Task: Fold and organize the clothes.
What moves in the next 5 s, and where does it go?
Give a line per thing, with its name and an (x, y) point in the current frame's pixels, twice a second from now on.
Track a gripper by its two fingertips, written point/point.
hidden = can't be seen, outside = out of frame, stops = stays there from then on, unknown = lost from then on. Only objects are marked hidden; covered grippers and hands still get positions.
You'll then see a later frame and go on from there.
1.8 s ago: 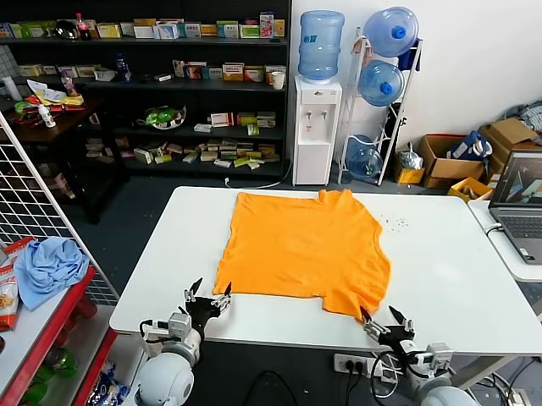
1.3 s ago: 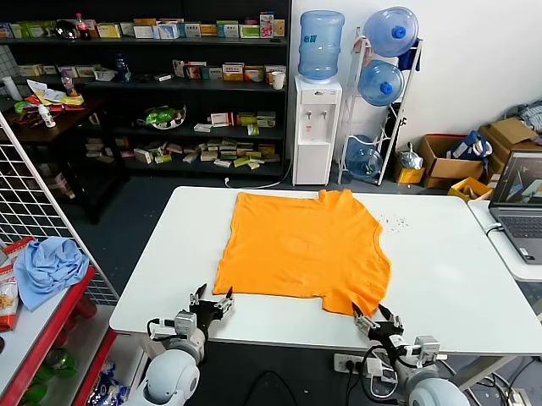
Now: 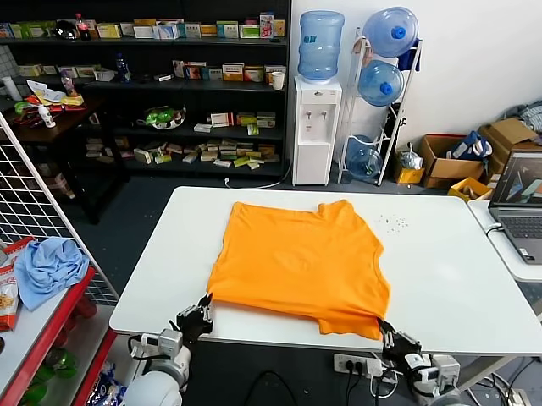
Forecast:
orange T-shirt: (302, 265) (305, 263) (307, 255) (307, 252) (307, 253) (307, 253) (305, 254) (301, 257) (296, 260) stops
robot's left gripper: (209, 293)/(211, 293) (216, 289)/(218, 290) (228, 268)/(230, 269) (231, 256)/(235, 257) (213, 263)/(235, 269) (214, 269)/(240, 274) (223, 279)/(233, 281) (220, 290)/(222, 290) (222, 296)/(224, 297) (224, 300)/(226, 300) (223, 301)/(225, 302)
robot's right gripper: (384, 323)/(381, 323) (391, 307)/(389, 307) (390, 274)/(388, 275) (387, 266)/(380, 268) (396, 290)/(371, 295) (399, 301)/(371, 306) (394, 305)/(383, 307) (395, 312)/(392, 313) (397, 296)/(383, 298) (396, 294)/(384, 295) (390, 300)/(388, 300)

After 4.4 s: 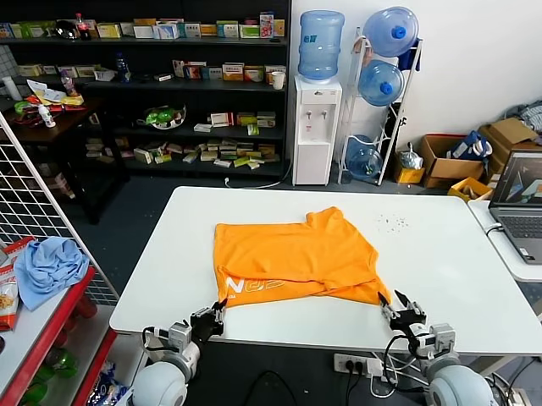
orange T-shirt: (296, 260) (296, 261) (299, 266) (302, 279) (304, 287) stops
robot's left gripper: (224, 299)/(226, 300) (223, 301)/(225, 301) (223, 303)/(225, 304) (217, 308)/(219, 308) (211, 305)/(222, 309) (202, 282)/(230, 291) (215, 247)/(242, 254) (215, 232)/(241, 236) (215, 233)/(239, 236) (220, 239)/(231, 240) (221, 241)/(223, 241)
robot's right gripper: (397, 294)/(381, 295) (390, 299)/(387, 300) (397, 305)/(394, 305) (403, 327)/(401, 328) (410, 328)/(396, 332) (426, 286)/(394, 292) (414, 252)/(386, 255) (388, 235)/(364, 237) (361, 239)/(341, 242) (351, 241)/(345, 242) (361, 241)/(359, 241)

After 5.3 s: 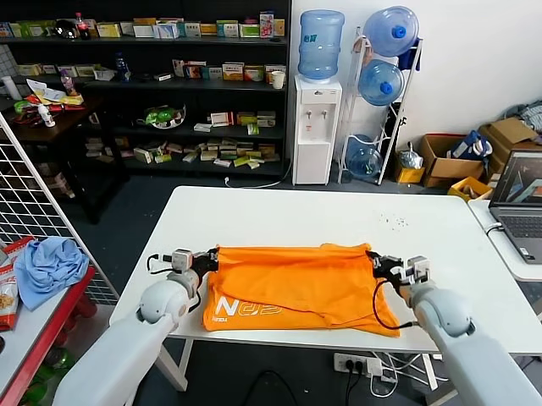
orange T-shirt: (299, 288) (299, 294) (299, 299) (298, 302) (297, 302) (277, 297) (243, 288) (246, 285) (263, 287) (268, 288) (273, 290)
robot's left gripper: (217, 248)/(219, 248) (215, 275)/(217, 276) (208, 280)/(224, 283) (202, 289)/(230, 292) (213, 294)/(224, 295) (207, 285)/(210, 286) (156, 257)/(158, 258) (194, 256)/(196, 257) (252, 268)/(254, 268) (292, 274)/(298, 273) (283, 270)/(305, 267)
robot's right gripper: (370, 256)/(368, 256) (377, 296)/(374, 296) (385, 305)/(367, 311) (390, 306)/(359, 316) (388, 306)/(357, 316) (391, 297)/(359, 307) (390, 289)/(358, 299) (394, 288)/(362, 297) stops

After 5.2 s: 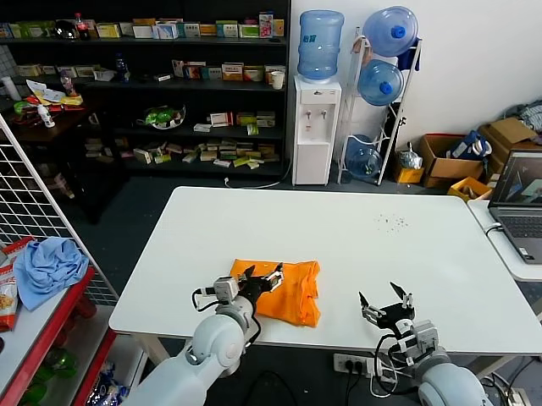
orange T-shirt: (275, 291) (275, 291) (275, 291) (275, 291) (251, 287) (227, 283) (164, 266) (111, 252) (112, 258) (143, 268) (170, 271)
robot's left gripper: (260, 268)/(288, 264) (213, 270)/(240, 271) (219, 275)/(244, 277) (228, 281)/(250, 283) (239, 282)/(248, 283) (207, 278)/(210, 278) (130, 257)/(132, 258) (78, 228)/(81, 229) (102, 235)/(104, 236) (152, 254)/(155, 255) (203, 262)/(205, 262)
robot's right gripper: (393, 285)/(361, 294) (393, 289)/(362, 299) (395, 291)/(364, 300) (395, 289)/(364, 299) (395, 288)/(363, 298) (389, 285)/(357, 295) (380, 282)/(349, 294) (377, 282)/(346, 294) (377, 287)/(345, 299) (380, 290)/(349, 302) (388, 290)/(356, 301)

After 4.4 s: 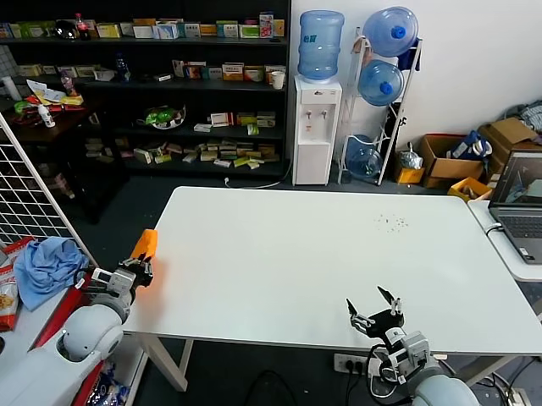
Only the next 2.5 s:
orange T-shirt: (139, 267) (158, 271) (221, 271) (236, 272) (252, 272) (267, 273)
robot's left gripper: (142, 250)/(144, 251) (192, 261)/(194, 262) (255, 262)/(258, 263) (300, 262)/(309, 262) (301, 254)/(329, 254) (225, 256)/(256, 264)
robot's right gripper: (380, 289)/(348, 301) (386, 290)/(354, 302) (396, 291)/(364, 302) (405, 291)/(372, 300) (405, 286)/(372, 295) (407, 275)/(374, 281)

